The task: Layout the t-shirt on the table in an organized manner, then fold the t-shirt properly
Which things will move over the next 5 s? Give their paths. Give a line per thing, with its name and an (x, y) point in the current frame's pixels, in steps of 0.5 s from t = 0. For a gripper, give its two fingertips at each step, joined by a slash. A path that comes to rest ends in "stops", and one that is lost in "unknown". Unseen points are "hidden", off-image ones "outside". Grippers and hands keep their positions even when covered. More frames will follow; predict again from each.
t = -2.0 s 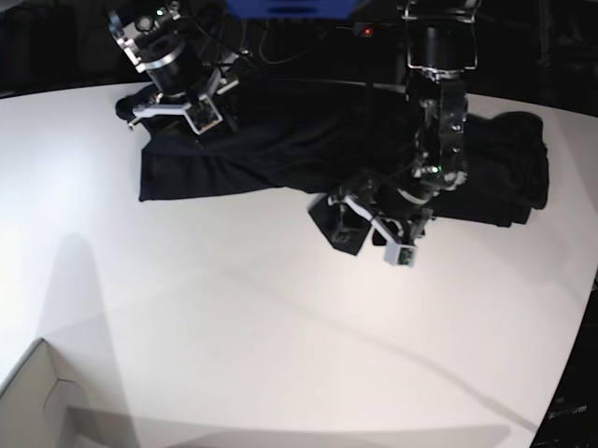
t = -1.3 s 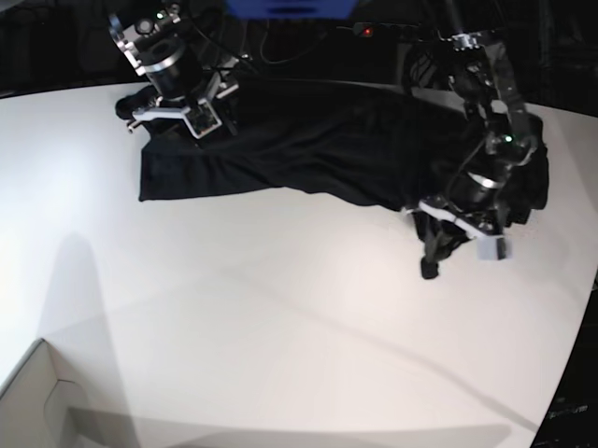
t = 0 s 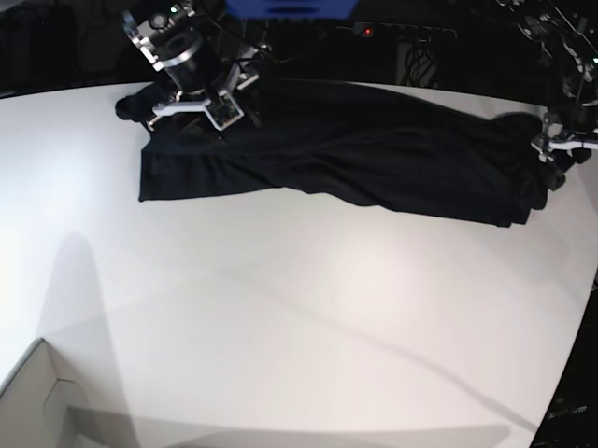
black t-shirt: (340, 149) (340, 149) (340, 149) (340, 149) (340, 149) (351, 158) (344, 158) (331, 155) (315, 153) (310, 152) (308, 151)
robot's left gripper: (576, 166)/(550, 187) (560, 170)/(532, 189) (544, 171)/(517, 190) (537, 176)/(511, 194) (518, 183)/(513, 185) (537, 233)/(531, 234) (540, 234)/(534, 235) (428, 216)/(421, 213) (350, 186)/(343, 182) (339, 174)/(320, 160) (384, 199)/(349, 179)
robot's right gripper: (252, 123)/(224, 141) (256, 121)/(228, 139) (258, 115)/(231, 133) (258, 115)/(231, 133) (258, 115)/(231, 133) (255, 118)/(228, 135) (245, 124)/(217, 141) (208, 145)/(178, 158) stops

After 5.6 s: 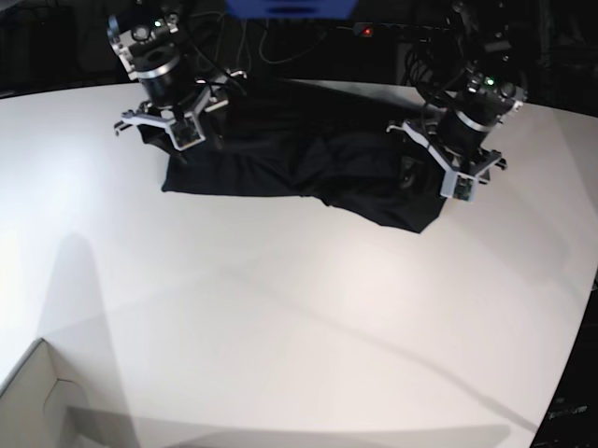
black t-shirt: (305, 150) (305, 150) (305, 150) (305, 150) (305, 150) (308, 151) (309, 151) (308, 151) (308, 151) (314, 150) (324, 147)
robot's left gripper: (433, 192)/(400, 181) (385, 196)/(385, 196) (429, 204)/(406, 197) (397, 189)/(376, 181) (383, 209)/(381, 209) (348, 233)/(347, 232) (310, 206)/(308, 205) (319, 184)/(289, 165) (341, 215)/(303, 188) (388, 188)/(352, 174) (395, 176)/(358, 165)
robot's right gripper: (214, 145)/(183, 157) (214, 144)/(183, 157) (213, 143)/(183, 156) (214, 144)/(184, 156) (214, 142)/(183, 155) (213, 143)/(183, 155) (212, 142)/(181, 155) (197, 148)/(154, 159) (202, 129)/(163, 132) (212, 138)/(176, 137) (257, 159)/(230, 164)

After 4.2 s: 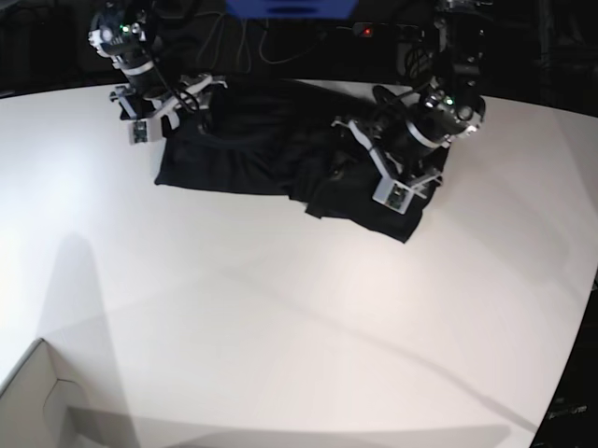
black t-shirt: (307, 151) (318, 149) (328, 147) (335, 146) (337, 146) (344, 149) (349, 150) (358, 151) (364, 155) (369, 156) (373, 156)
robot's left gripper: (368, 194)/(332, 173) (392, 189)/(357, 177) (423, 176)/(385, 170) (435, 174)/(398, 170) (431, 176)/(394, 172) (447, 212)/(405, 206) (523, 152)/(487, 157) (463, 155)/(463, 155) (424, 164)/(424, 164) (427, 158)/(427, 158) (426, 153)/(426, 153)
robot's right gripper: (206, 128)/(168, 129) (222, 155)/(187, 155) (259, 161)/(233, 166) (237, 141)/(209, 149) (234, 136)/(223, 139) (241, 163)/(237, 165) (239, 174)/(235, 176) (257, 181)/(253, 183) (336, 191)/(331, 194) (400, 178)/(396, 182) (436, 158)/(428, 171)

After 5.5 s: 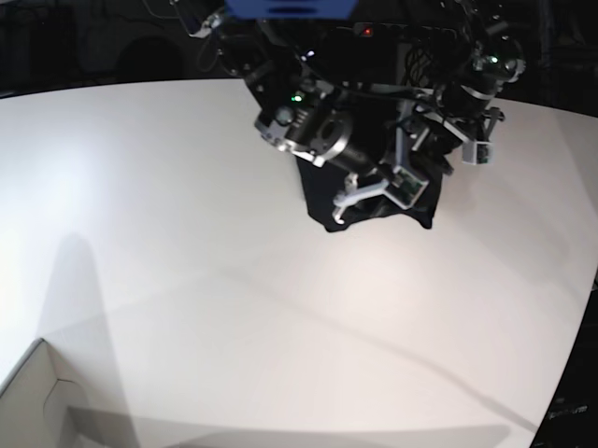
robot's left gripper: (436, 150)/(419, 149) (453, 143)/(433, 140) (553, 131)/(535, 135) (582, 135)/(565, 140) (575, 141)/(559, 146) (509, 153)/(470, 158) (444, 159)/(406, 162) (425, 150)/(389, 154) (403, 157)/(395, 159) stops
robot's right gripper: (443, 178)/(419, 208) (380, 184)/(350, 207) (382, 166)/(358, 186) (438, 96)/(423, 122) (391, 139)/(369, 164) (282, 185)/(255, 200) (261, 171)/(234, 185) (262, 180)/(234, 195) (315, 192)/(293, 208) (326, 183)/(317, 190) (294, 178)/(286, 184)

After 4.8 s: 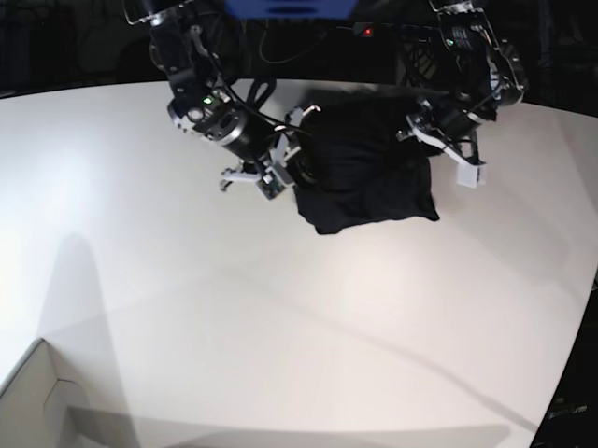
black t-shirt: (365, 161) (346, 175) (295, 184) (265, 188) (261, 195) (262, 201) stops
robot's left gripper: (403, 160)/(396, 162) (397, 185)/(388, 183) (304, 218)/(299, 208) (268, 226)/(269, 215) (261, 233)/(263, 221) (257, 286)/(263, 245) (386, 341)/(362, 307) (557, 179)/(546, 176) (582, 110)/(572, 110) (566, 84)/(556, 85) (513, 40)/(513, 40)
robot's right gripper: (310, 173)/(302, 179) (191, 213)/(181, 216) (68, 183)/(59, 183) (36, 148)/(28, 146) (50, 133)/(41, 131) (47, 145)/(38, 142) (62, 170)/(53, 168) (147, 180)/(138, 179) (208, 158)/(199, 160) (152, 147)/(143, 148) (118, 56)/(117, 56)

